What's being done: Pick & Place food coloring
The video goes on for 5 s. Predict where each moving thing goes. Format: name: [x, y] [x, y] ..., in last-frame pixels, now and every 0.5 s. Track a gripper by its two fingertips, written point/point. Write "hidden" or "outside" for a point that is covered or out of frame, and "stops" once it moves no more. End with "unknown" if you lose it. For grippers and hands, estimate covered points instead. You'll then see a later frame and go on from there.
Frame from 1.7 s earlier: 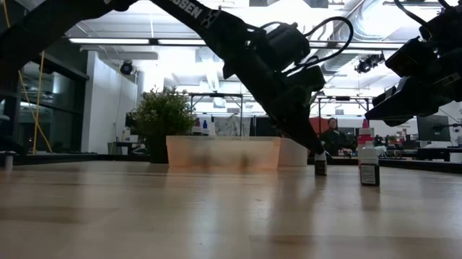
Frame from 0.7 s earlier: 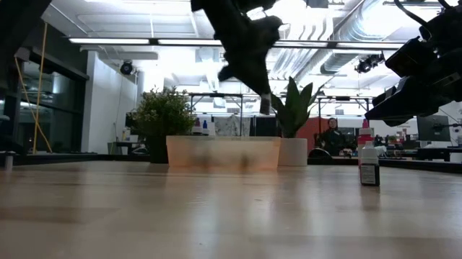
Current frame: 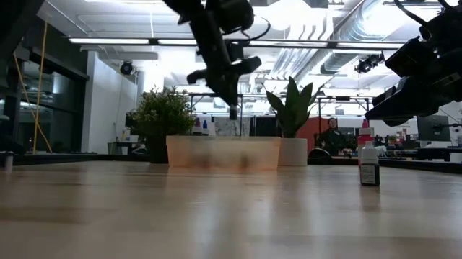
small dark food coloring bottle with white cap: [233, 110] [227, 125] [227, 138] [231, 148] [232, 152] [233, 155] stops
robot's left gripper: [233, 104]/[236, 103] [226, 123]/[229, 123] [226, 128]/[228, 128] [232, 138]/[234, 139] [233, 144]/[236, 145] [233, 142]/[241, 143] [238, 124]/[246, 125] [235, 73]/[241, 72] [264, 41]/[264, 35] [278, 73]/[274, 64] [324, 106]/[320, 99]

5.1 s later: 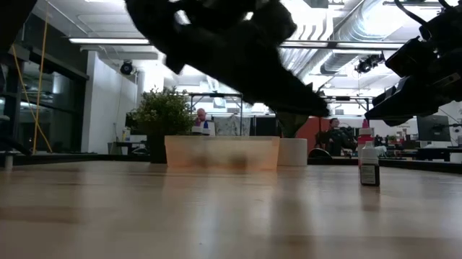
robot's left gripper: [330, 112]/[327, 106] [360, 142]/[366, 140] [361, 165]/[367, 168] [367, 159]/[375, 160] [370, 158]/[377, 157] [358, 163]/[363, 164] [367, 148]/[373, 148] [365, 150]/[371, 149] [367, 148]/[373, 148] [367, 149]/[373, 148] [370, 161]/[377, 161]

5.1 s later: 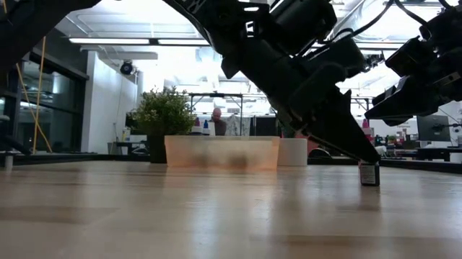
small dark food coloring bottle with white cap: [369, 165] [369, 165] [372, 162] [367, 137] [317, 97] [289, 91] [260, 85] [250, 83] [251, 103] [247, 130] [242, 145]
robot's left gripper: [370, 161]/[378, 161] [371, 161]/[378, 160] [374, 160]/[378, 159] [378, 132]/[381, 130] [316, 84]/[317, 81] [257, 92]/[259, 90] [251, 85]/[253, 86] [253, 81]/[256, 82] [254, 94]/[257, 94] [247, 124]/[250, 124] [238, 138]/[241, 138]

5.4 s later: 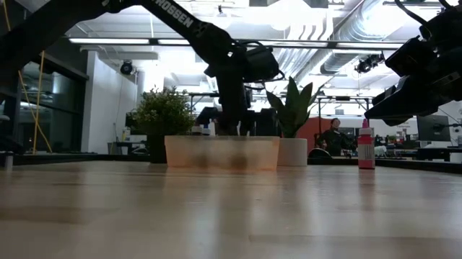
robot's left gripper: [240, 143]/[243, 143] [242, 144]/[249, 144] [242, 138]/[249, 139] [258, 97]/[265, 97] [289, 37]/[293, 33] [301, 16]/[298, 5] [314, 32]/[313, 24] [399, 17]/[406, 1] outside outside outside

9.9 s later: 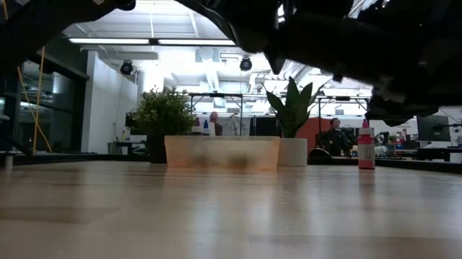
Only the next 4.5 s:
tall black food coloring bottle: hidden hidden [404, 49] [349, 52] [282, 67] [248, 88] [240, 110] [246, 123] [246, 133] [246, 142]
robot's left gripper: outside [448, 52]/outside [394, 43]/[405, 28] [353, 35]/[362, 23] [277, 53]/[285, 51] [250, 72]/[257, 72] [243, 97]/[250, 97] [246, 111]/[253, 111] [251, 126]/[257, 126] [243, 130]/[250, 130]

